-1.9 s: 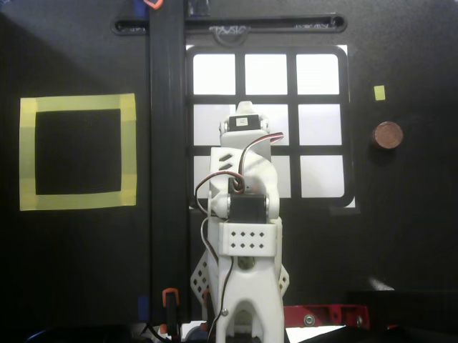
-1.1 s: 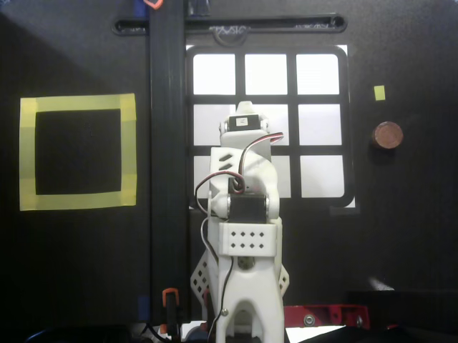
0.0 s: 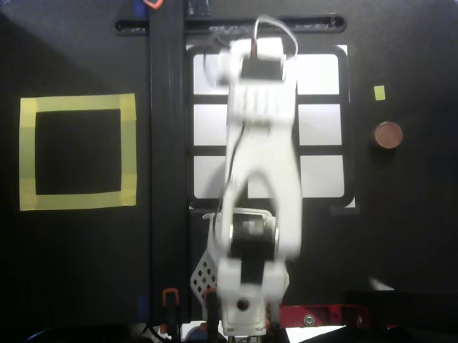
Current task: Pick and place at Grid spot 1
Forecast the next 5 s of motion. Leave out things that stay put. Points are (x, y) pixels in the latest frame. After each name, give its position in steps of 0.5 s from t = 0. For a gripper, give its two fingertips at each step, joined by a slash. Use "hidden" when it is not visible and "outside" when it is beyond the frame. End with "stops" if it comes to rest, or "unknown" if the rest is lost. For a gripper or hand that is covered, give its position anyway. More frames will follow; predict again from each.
white robot gripper: (250, 80)/(255, 83) (268, 68)/(275, 71) (333, 86)/(340, 92) (377, 114)/(393, 129) (373, 119)/(400, 140) (367, 120)/(396, 142) (360, 126)/(394, 146) (374, 129)/(395, 145) (372, 117)/(394, 134) (340, 88)/(365, 102) (269, 66)/(298, 71)

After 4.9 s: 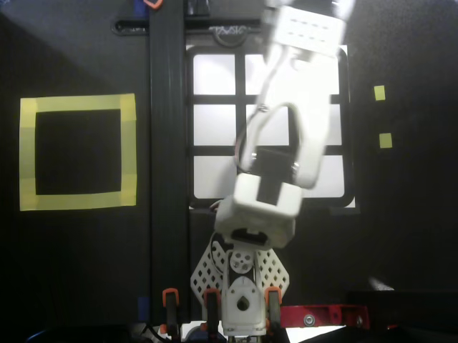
white robot gripper: (280, 66)/(308, 72) (228, 69)/(257, 69) (208, 73)/(235, 69) (207, 77)/(233, 73) (202, 79)/(233, 74) (215, 71)/(241, 68) (228, 63)/(249, 62) (236, 65)/(250, 67) (237, 80)/(243, 87) (236, 98)/(238, 106) (237, 103)/(238, 109)

